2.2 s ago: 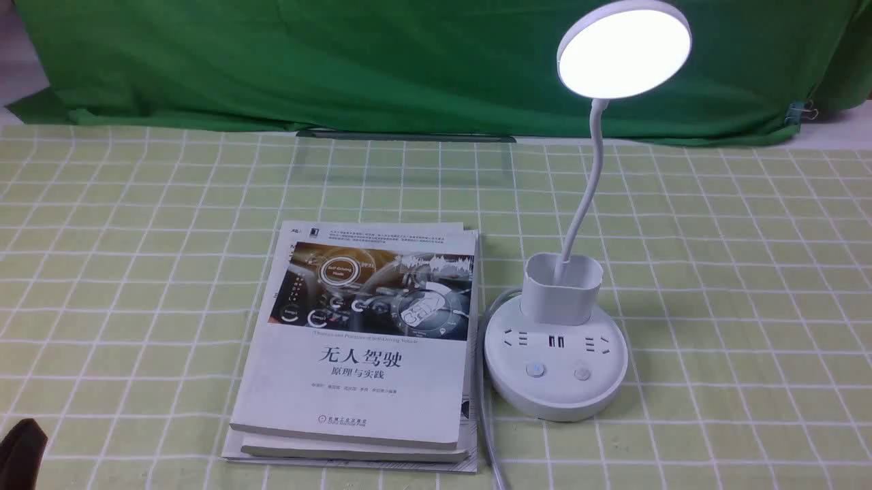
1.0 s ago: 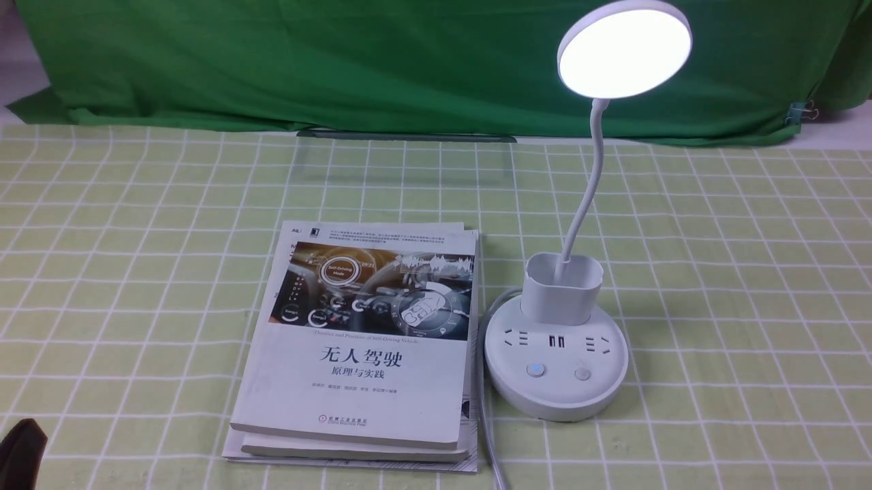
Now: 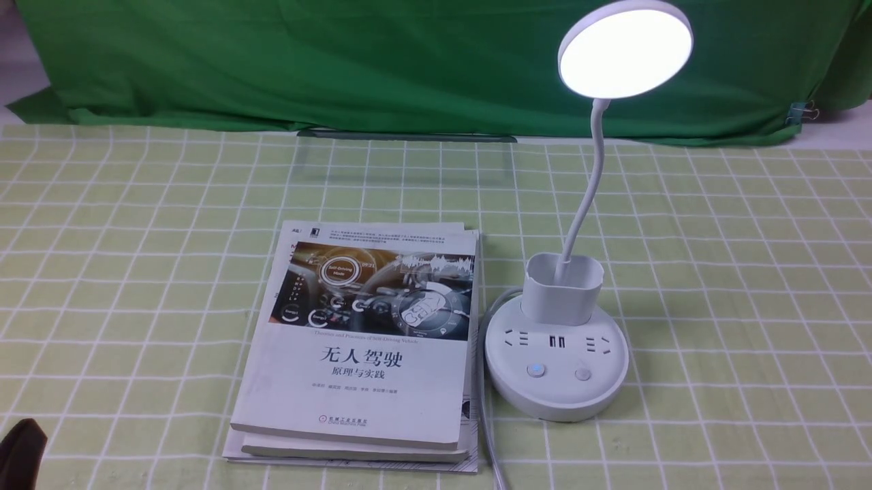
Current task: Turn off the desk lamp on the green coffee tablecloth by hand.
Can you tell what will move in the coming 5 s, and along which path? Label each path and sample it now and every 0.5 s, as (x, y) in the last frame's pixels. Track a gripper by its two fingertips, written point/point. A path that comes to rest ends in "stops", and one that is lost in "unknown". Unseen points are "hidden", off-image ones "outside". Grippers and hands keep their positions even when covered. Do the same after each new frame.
robot's right gripper: outside outside (704, 353)/(709, 351) (584, 341)/(588, 339) (564, 339)/(568, 336) (559, 357)/(563, 355) (561, 343)/(565, 341) (561, 342)/(565, 340) (564, 316)/(568, 314) (559, 344)/(563, 342) (596, 333)/(600, 330)

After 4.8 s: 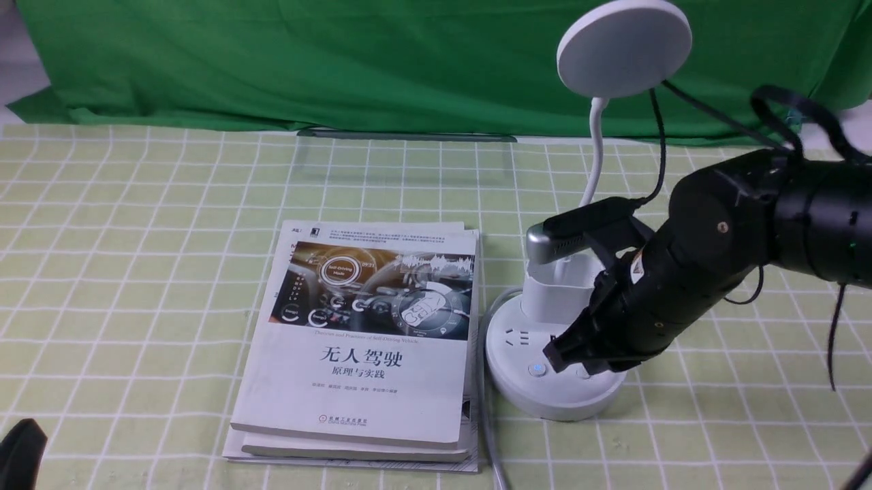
robot's right gripper: (569, 334)/(573, 331) (686, 399)/(691, 396) (761, 381)/(768, 377) outside outside outside outside outside outside stops

